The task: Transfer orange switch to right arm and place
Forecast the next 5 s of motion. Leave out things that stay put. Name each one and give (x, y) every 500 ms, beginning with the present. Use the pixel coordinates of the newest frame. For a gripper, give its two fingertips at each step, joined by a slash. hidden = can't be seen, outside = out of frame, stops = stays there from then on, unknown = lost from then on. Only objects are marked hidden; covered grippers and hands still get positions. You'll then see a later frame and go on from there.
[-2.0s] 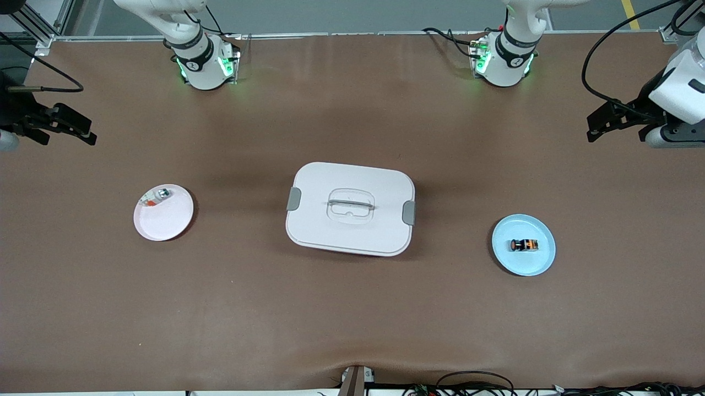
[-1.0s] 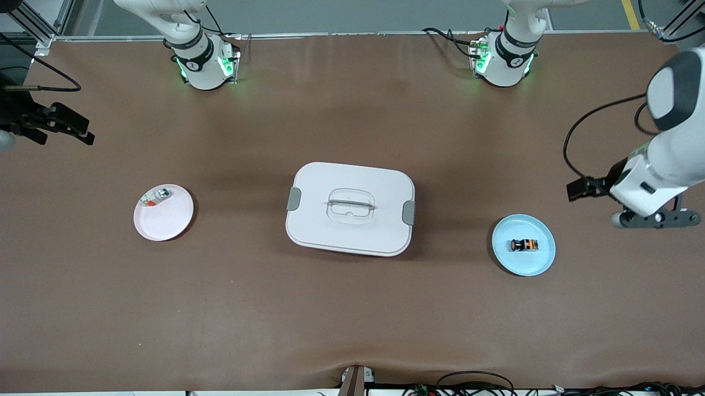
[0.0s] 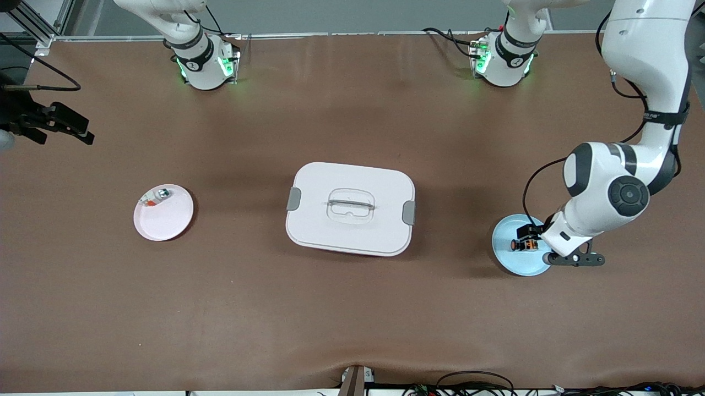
orange and black switch: (524, 245) (524, 245) (524, 245) (524, 245) hidden hidden hidden (395, 183) (336, 169) (304, 156) (288, 151)
robot's left gripper: (523, 239)/(555, 240) (516, 244)/(546, 245) (513, 247)/(540, 248) (512, 247)/(533, 247) (508, 248)/(530, 247) (483, 236)/(508, 230) (435, 219)/(457, 207) (377, 196)/(394, 177) (327, 180)/(339, 157) (292, 172)/(301, 148) (281, 179)/(287, 154)
robot's right gripper: (47, 140)/(91, 141) (47, 140)/(91, 141) (47, 140)/(91, 141) (47, 140)/(91, 141) (43, 140)/(87, 140) (41, 139)/(84, 140) (69, 164)/(108, 166) (76, 167)/(112, 169) (112, 168)/(140, 167) (154, 162)/(173, 159) (197, 146)/(215, 138)

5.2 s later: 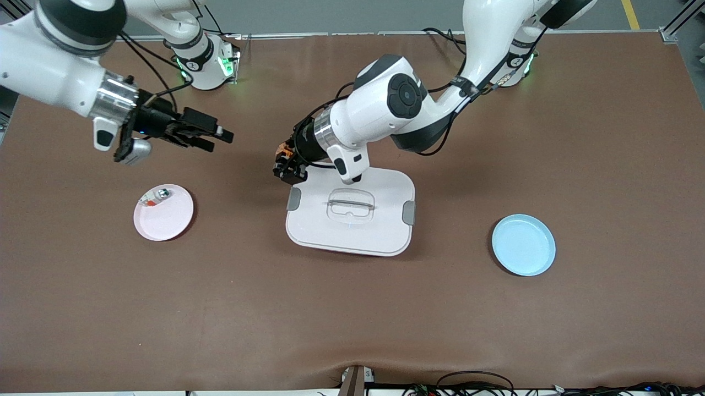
orange and black switch: (284, 151) (283, 150) (281, 150) (281, 150) (281, 150) (281, 150) (281, 151) (275, 160) (247, 174) (201, 179) (162, 181)
robot's left gripper: (276, 174)/(282, 148) (275, 173)/(281, 147) (274, 171)/(280, 146) (273, 171)/(280, 146) (274, 172)/(280, 146) (275, 174)/(281, 148) (274, 178)/(283, 144) (287, 191)/(296, 157) (343, 216)/(357, 185) (425, 225)/(449, 197) (494, 229)/(525, 203)
robot's right gripper: (216, 148)/(234, 139) (248, 151)/(268, 142) (262, 152)/(284, 144) (266, 154)/(288, 148) (269, 154)/(291, 147) (282, 153)/(293, 150) (283, 153)/(293, 150) (275, 159)/(286, 153) (246, 170)/(257, 161) (191, 179)/(202, 168) (145, 184)/(154, 172)

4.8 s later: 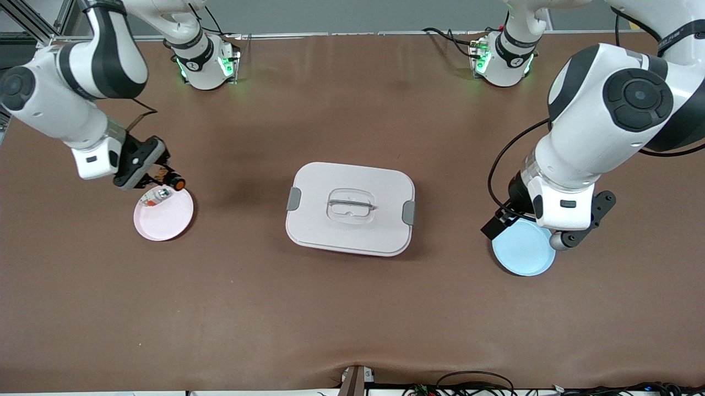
orange and black switch: (172, 180) (141, 181) (144, 189) (153, 198) (162, 207) (165, 209) stops
robot's left gripper: (486, 233)/(514, 206) (534, 226)/(570, 205) (573, 195)/(618, 184) (597, 148)/(644, 145) (594, 139)/(642, 136) (594, 135)/(641, 133) stops
robot's right gripper: (162, 183)/(172, 171) (123, 186)/(132, 174) (133, 197)/(141, 185) (144, 210)/(151, 199) (151, 214)/(157, 203) (155, 213)/(162, 203) (157, 215)/(163, 205) (159, 217)/(164, 206) (160, 218)/(165, 207) (158, 221)/(166, 205) (149, 226)/(162, 201)

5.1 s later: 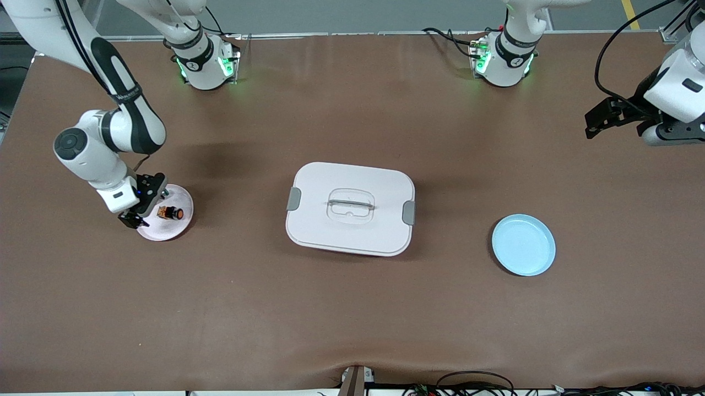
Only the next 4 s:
robot's right gripper: (145, 225)/(159, 199) (124, 208)/(145, 183) (117, 192)/(142, 169) (103, 173)/(133, 155) (92, 159)/(125, 146) (83, 157)/(120, 150) (72, 156)/(111, 153) (49, 148)/(91, 147) (54, 147)/(96, 145)

